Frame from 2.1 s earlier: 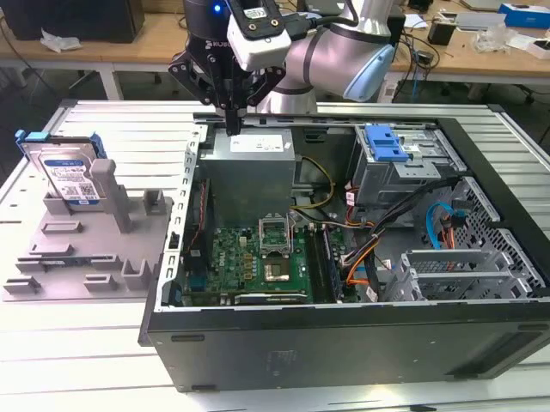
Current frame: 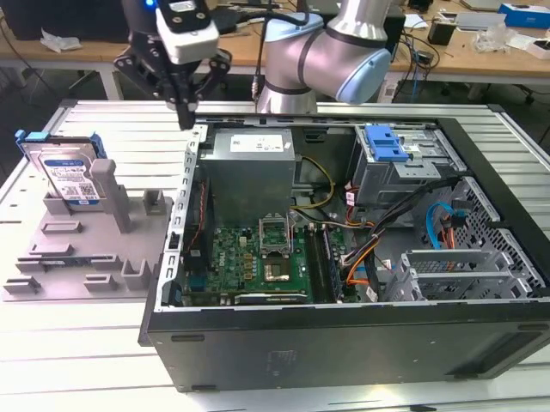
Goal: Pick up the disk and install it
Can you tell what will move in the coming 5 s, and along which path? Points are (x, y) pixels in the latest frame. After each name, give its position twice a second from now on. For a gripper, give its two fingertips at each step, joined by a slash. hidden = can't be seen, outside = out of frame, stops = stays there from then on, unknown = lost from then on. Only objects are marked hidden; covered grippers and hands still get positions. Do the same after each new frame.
gripper: (188, 128)/(188, 128) (173, 126)/(172, 126) (158, 124)/(157, 124) (143, 123)/(142, 123) (126, 123)/(125, 123) (108, 123)/(107, 123) (93, 122)/(92, 122) (79, 121)/(78, 121) (62, 119)/(61, 119) stops

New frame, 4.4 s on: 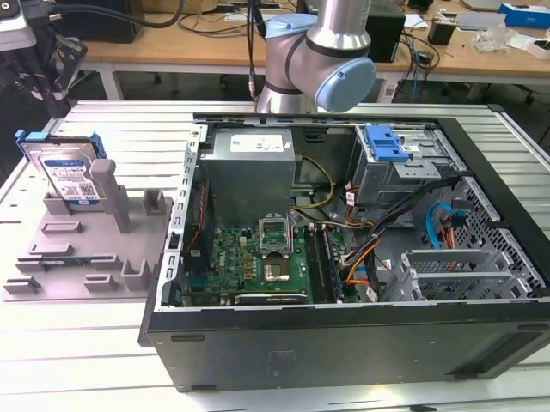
gripper: (61, 118)/(60, 118) (61, 118)/(60, 118) (61, 118)/(60, 118) (60, 118)/(59, 118) (58, 118)/(58, 118) (57, 118)/(56, 118) (56, 118)/(55, 118) (67, 115)/(41, 120) (69, 114)/(38, 121) stops

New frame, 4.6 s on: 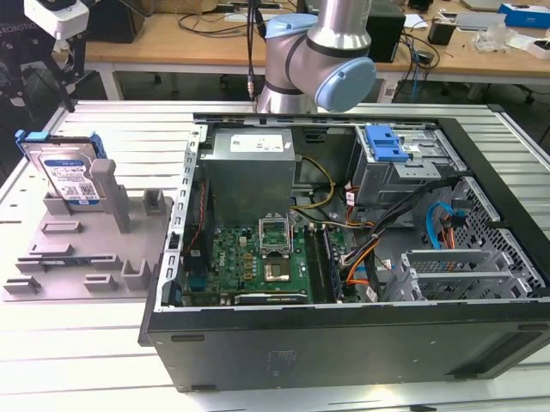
gripper: (67, 113)/(37, 123) (66, 113)/(37, 124) (64, 113)/(37, 125) (63, 113)/(37, 126) (61, 113)/(38, 127) (60, 113)/(39, 128) (59, 113)/(39, 128) (59, 113)/(40, 129) (58, 113)/(41, 129) (60, 114)/(46, 130) (59, 114)/(46, 130)

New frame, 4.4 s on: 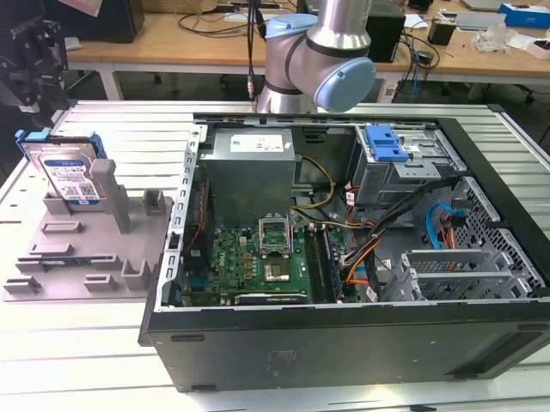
gripper: (60, 114)/(46, 130) (59, 114)/(46, 130) (59, 112)/(48, 128) (53, 111)/(43, 126) (37, 112)/(25, 128) stops

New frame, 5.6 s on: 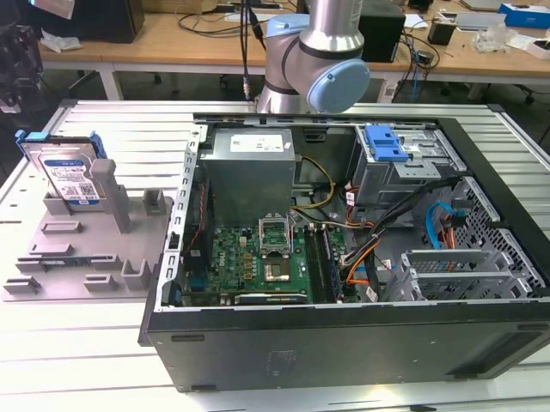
gripper: (37, 115)/(26, 130) (38, 116)/(26, 131) (38, 119)/(26, 134) (39, 121)/(27, 137) (39, 124)/(28, 139) (40, 125)/(29, 141) (41, 128)/(30, 143) (42, 130)/(31, 145) (43, 132)/(32, 147) stops

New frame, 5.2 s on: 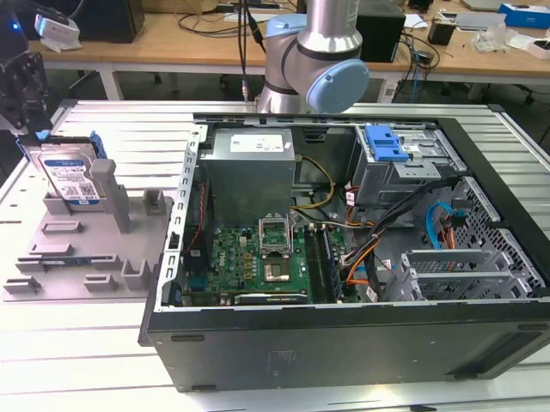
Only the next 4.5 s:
gripper: (44, 134)/(33, 149) (45, 135)/(34, 151) (46, 138)/(35, 153) (47, 139)/(36, 155) (47, 140)/(37, 156) (48, 142)/(38, 157) (49, 143)/(38, 159) (50, 145)/(39, 161) stops

